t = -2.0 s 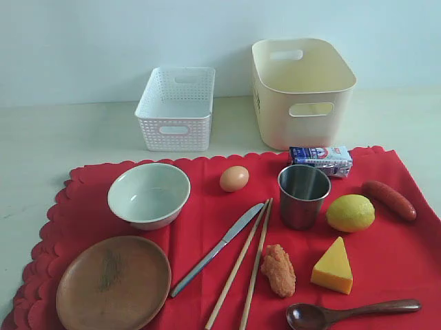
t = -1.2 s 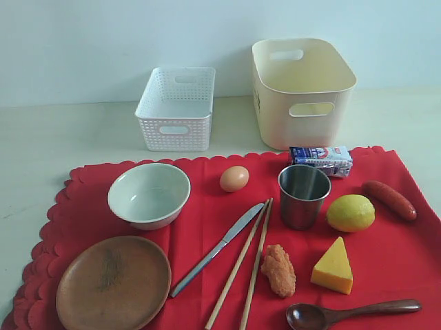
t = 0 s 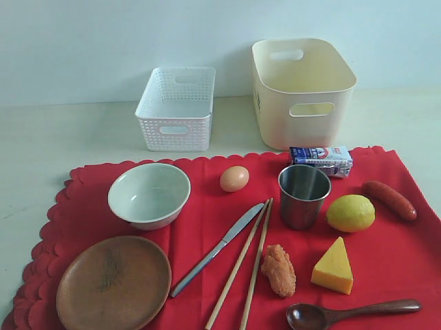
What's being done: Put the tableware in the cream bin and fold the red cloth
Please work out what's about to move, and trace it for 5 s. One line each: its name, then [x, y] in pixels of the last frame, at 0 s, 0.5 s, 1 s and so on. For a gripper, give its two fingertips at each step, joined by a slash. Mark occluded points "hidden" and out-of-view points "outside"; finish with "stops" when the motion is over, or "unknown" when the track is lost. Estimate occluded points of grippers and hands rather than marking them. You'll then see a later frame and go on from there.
robot's right gripper: outside outside outside [390, 191]/[415, 181] [380, 194]/[410, 182] [379, 191]/[409, 179] [378, 190]/[408, 178] [378, 190]/[408, 178] [378, 190]/[408, 178] [378, 190]/[408, 178] [374, 183]/[404, 171]

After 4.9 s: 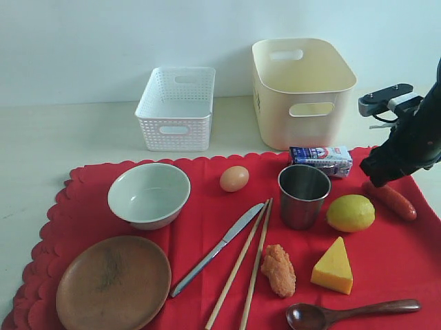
robot's right gripper: [374, 183]/[404, 171] [372, 179]/[402, 167] [370, 175]/[402, 165] [370, 174]/[402, 164] [370, 174]/[402, 164] [370, 174]/[402, 164] [368, 181]/[399, 172] stops

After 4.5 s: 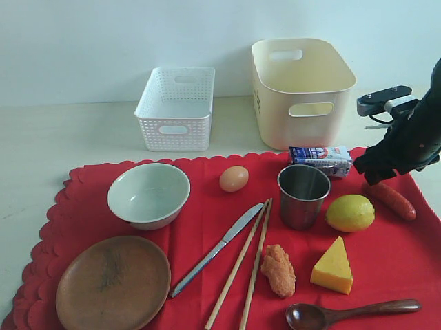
red sausage: [390, 199] [390, 199] [390, 199] [390, 199] [390, 199] [390, 199] [390, 199] [390, 199] [390, 199] [390, 199] [396, 185]
robot's right gripper: [368, 181]/[399, 171] [368, 181]/[399, 171] [368, 181]/[399, 171] [368, 181]/[399, 171] [368, 181]/[399, 171] [367, 180]/[398, 170] [367, 180]/[398, 170] [367, 180]/[398, 170] [367, 195]/[397, 186] [367, 197]/[398, 188] [376, 193]/[395, 187]

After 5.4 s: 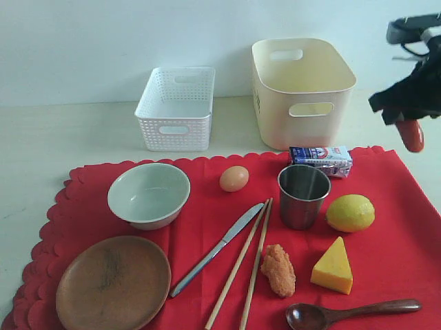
red sausage: [406, 125] [309, 59] [226, 57] [193, 69] [181, 74] [183, 74] [178, 72] [173, 77] [187, 83] [203, 72] [202, 67]
robot's right gripper: [385, 121]/[408, 116] [290, 34]/[312, 29] [182, 48]/[202, 41] [152, 58]/[170, 51] [166, 70]/[183, 62] [171, 73]/[186, 63] [154, 65]/[172, 59] [154, 65]/[172, 59] [166, 83]/[183, 75] [185, 80]/[199, 71] [189, 67]/[200, 57]

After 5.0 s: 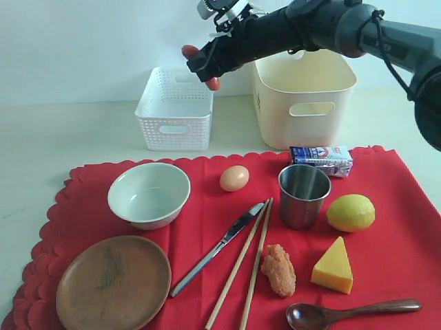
red sausage: [202, 67] [194, 82] [199, 90] [191, 101] [179, 113] [184, 104] stops
robot's right gripper: [189, 67]/[200, 57] [184, 83]/[192, 71] [184, 95]/[192, 84] [188, 98]/[199, 85] [185, 88]/[201, 68] [205, 95]/[217, 72] [261, 36]/[262, 35] [362, 109]/[362, 109] [358, 147]/[364, 141] [320, 165]/[333, 135] [320, 173]/[328, 151]

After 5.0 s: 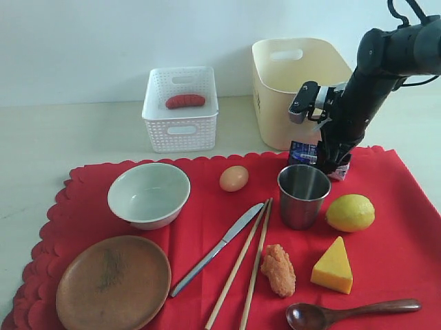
blue and white milk carton: [319, 160] [328, 133] [290, 62] [225, 57] [199, 75] [188, 90] [188, 92] [190, 117] [191, 122] stops
robot's right gripper: [320, 173]/[328, 151] [331, 149]/[339, 126] [298, 74]/[313, 53] [222, 63]/[239, 48] [196, 78]/[210, 64] [191, 101]/[203, 86] [192, 102]/[204, 86] [193, 107]/[206, 90] [197, 114]/[213, 96] [193, 126]/[209, 114] [187, 113]/[204, 106]

